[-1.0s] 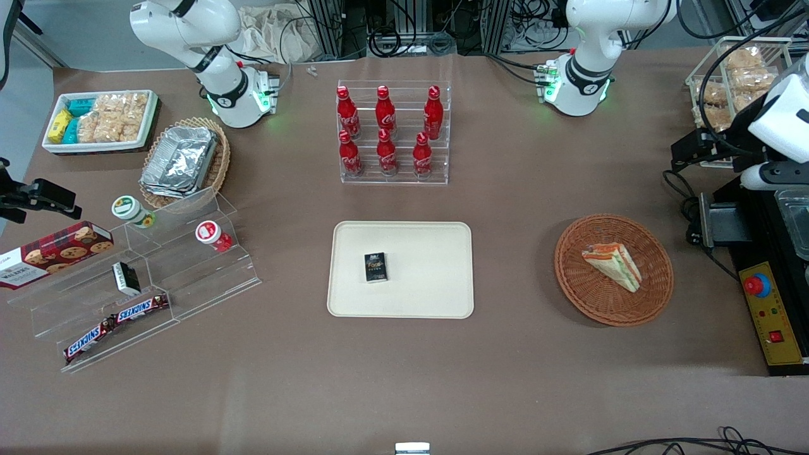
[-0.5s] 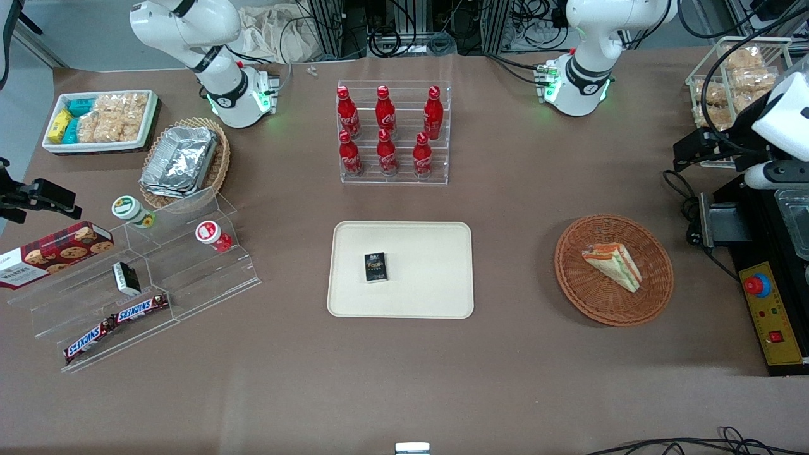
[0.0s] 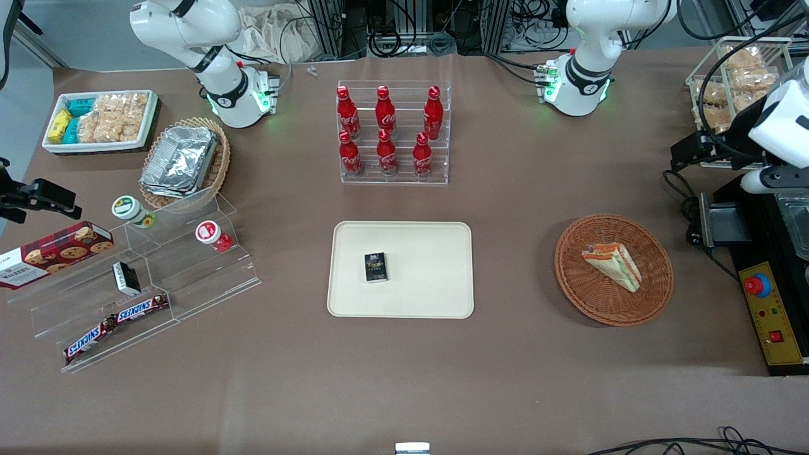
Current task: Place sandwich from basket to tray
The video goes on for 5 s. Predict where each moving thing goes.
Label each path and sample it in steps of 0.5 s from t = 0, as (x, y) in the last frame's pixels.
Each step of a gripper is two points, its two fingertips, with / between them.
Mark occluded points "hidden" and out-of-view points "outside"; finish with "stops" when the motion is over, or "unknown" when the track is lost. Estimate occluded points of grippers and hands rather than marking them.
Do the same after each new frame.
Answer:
gripper: (673, 175)/(726, 173) (658, 195)/(707, 190) (640, 223)/(681, 213) (623, 241)/(659, 227) (610, 255)/(640, 237) (607, 262)/(632, 241) (603, 268)/(625, 246) (602, 271)/(623, 248) (608, 269)/(622, 253) (615, 268)/(621, 262) (617, 251)/(624, 245)

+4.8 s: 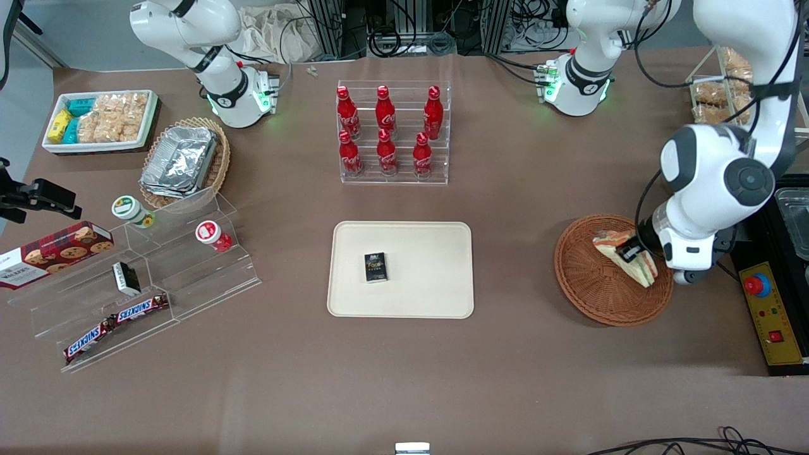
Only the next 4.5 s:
wrapped triangular sandwich: (627, 257) (568, 249) (513, 248) (471, 262) (457, 268) stops
gripper: (623, 257)/(629, 251) (579, 245)/(588, 241) (501, 235)/(508, 234) (462, 253)/(469, 253) (449, 260)/(455, 261) (450, 262)/(458, 262) (440, 263)/(471, 265) (465, 271)/(504, 268) (509, 244)/(553, 241) (578, 209)/(626, 206)

